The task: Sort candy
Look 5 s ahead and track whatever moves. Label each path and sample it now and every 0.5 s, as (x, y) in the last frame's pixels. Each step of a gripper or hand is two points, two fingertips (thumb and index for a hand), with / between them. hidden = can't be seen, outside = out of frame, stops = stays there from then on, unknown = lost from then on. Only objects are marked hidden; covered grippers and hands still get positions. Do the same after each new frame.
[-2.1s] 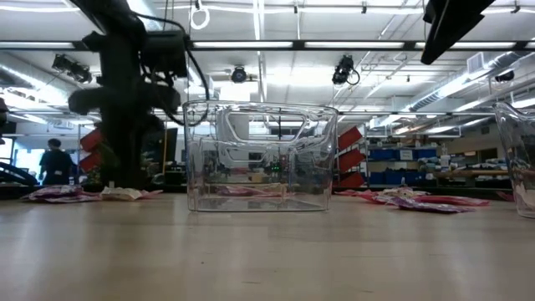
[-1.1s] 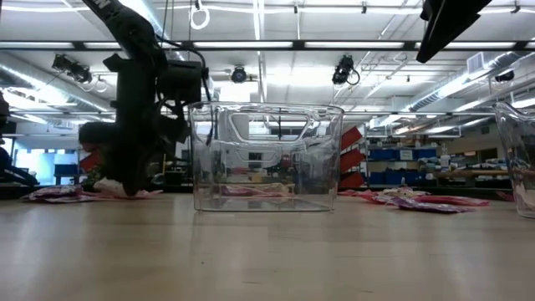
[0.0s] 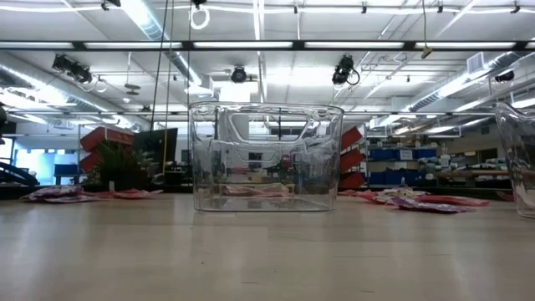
robot's right gripper: outside outside outside outside outside outside outside outside outside (398, 30)/(397, 31) outside

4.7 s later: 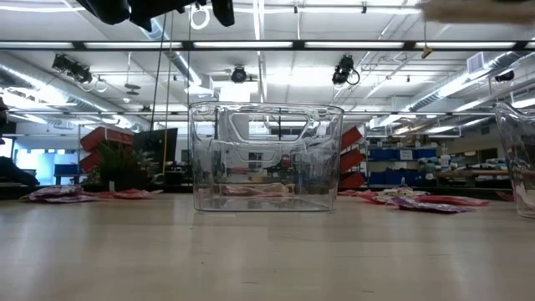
beige candy packet: (396, 194) (396, 194) (396, 194) (396, 194) (396, 194) (396, 194) (396, 194) (395, 194) (392, 168) (442, 126) (511, 94)
robot's left gripper: outside outside (255, 23)/(250, 11) (244, 37)/(241, 29) (237, 60)/(234, 53) (235, 63)/(232, 56) (234, 65)/(230, 58) (234, 66)/(231, 60) (234, 68)/(232, 62) (234, 70)/(232, 65) (237, 66)/(236, 60)
robot's right gripper: (505, 12)/(503, 15) outside outside (432, 76)/(433, 91) (379, 132)/(390, 128) (386, 164)/(396, 158) (393, 182)/(401, 174) (405, 198)/(410, 193) (401, 174)/(402, 174) (437, 110)/(437, 110) outside

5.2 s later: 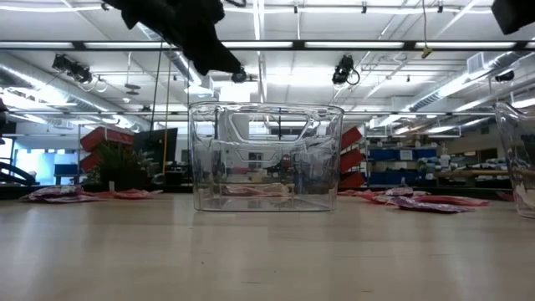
hand on the left: outside outside outside outside outside (15, 59)/(79, 94) (42, 166)/(92, 172) (35, 206)/(74, 204) (25, 192)/(60, 192) (16, 177)/(46, 181) (10, 169)/(38, 174)
robot's left gripper: (239, 73)/(238, 69) (249, 105)/(249, 103) (256, 130)/(257, 129) (253, 148)/(253, 148) (262, 153)/(263, 152) (261, 168)/(263, 168) (262, 183)/(264, 184) (261, 189)/(263, 190) (262, 178)/(262, 178) (261, 179)/(261, 180) (253, 187)/(254, 189)
robot's right gripper: outside outside outside (452, 61)/(448, 79) (350, 72)/(354, 81) (321, 75)/(327, 82) (320, 84)/(327, 89) (321, 86)/(328, 91) (323, 87)/(330, 92) stops

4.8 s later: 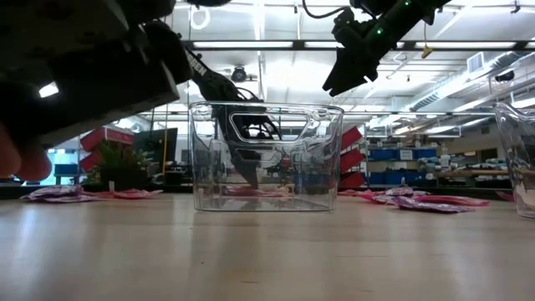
beige candy packet: (269, 188) (277, 168) (284, 148) (315, 106) (338, 80) (340, 76) (347, 63) (411, 13) hidden hidden hidden
robot's left gripper: (253, 187)/(254, 189) (254, 187)/(254, 187) (266, 161)/(266, 161) (311, 111)/(311, 111) (327, 86)/(327, 86) (328, 83)/(328, 83) (329, 89)/(328, 85) (328, 88)/(327, 84) (327, 86)/(327, 86) (306, 108)/(306, 108) (274, 128)/(274, 128)
robot's right gripper: (325, 89)/(332, 94) (325, 89)/(331, 93) (331, 81)/(337, 86) (366, 61)/(370, 67) (358, 57)/(358, 54) (354, 64)/(354, 63) (355, 49)/(355, 49) (421, 0)/(421, 0) outside outside outside

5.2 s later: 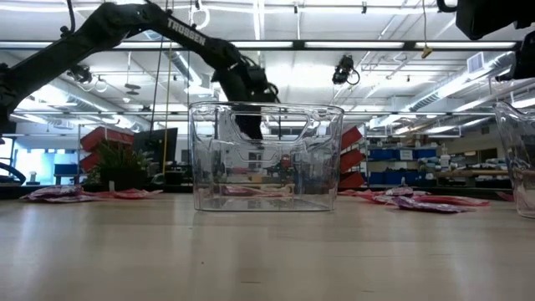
beige candy packet: (275, 191) (275, 191) (275, 191) (275, 191) (275, 189) (277, 161) (289, 111) (304, 84) (310, 67) (311, 62) (310, 58)
hand on the left: outside (52, 16)/(115, 74) (53, 88)/(112, 130) (54, 124)/(101, 152) (58, 141)/(92, 159) (104, 17)/(109, 39) outside outside outside outside outside
robot's left gripper: (261, 149)/(261, 148) (261, 167)/(261, 168) (259, 180)/(260, 181) (260, 187)/(261, 189) (260, 187)/(260, 187) (266, 154)/(266, 154) (280, 106)/(280, 106) (288, 77)/(288, 77) (296, 57)/(296, 57) (295, 51)/(295, 51) (296, 49)/(296, 49)
robot's right gripper: outside outside outside/(520, 89) (530, 51)/(509, 90) (521, 57)/(503, 90) (483, 37)/(468, 69) (366, 58)/(370, 69) (334, 56)/(335, 51) (330, 75)/(330, 67) (328, 68)/(328, 67) (330, 61)/(331, 58)

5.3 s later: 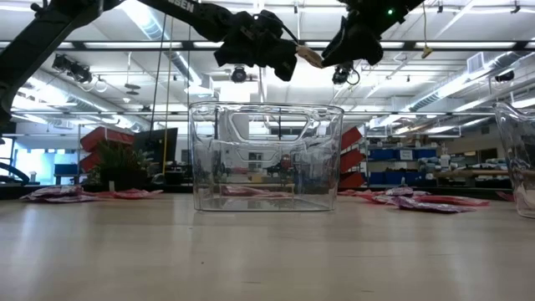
robot's left gripper: (297, 48)/(297, 48) (299, 44)/(299, 44) (304, 51)/(301, 47) (292, 45)/(288, 40) (293, 50)/(291, 48) (293, 50)/(291, 48) (294, 54)/(292, 51) (279, 70)/(279, 70) (310, 68)/(310, 68) (292, 78)/(292, 78) (239, 97)/(239, 97)
robot's right gripper: (324, 66)/(325, 57) (323, 67)/(323, 63) (327, 65)/(327, 65) (349, 56)/(349, 56) outside outside outside outside (440, 68)/(437, 72) (349, 76)/(349, 76) (300, 114)/(300, 114)

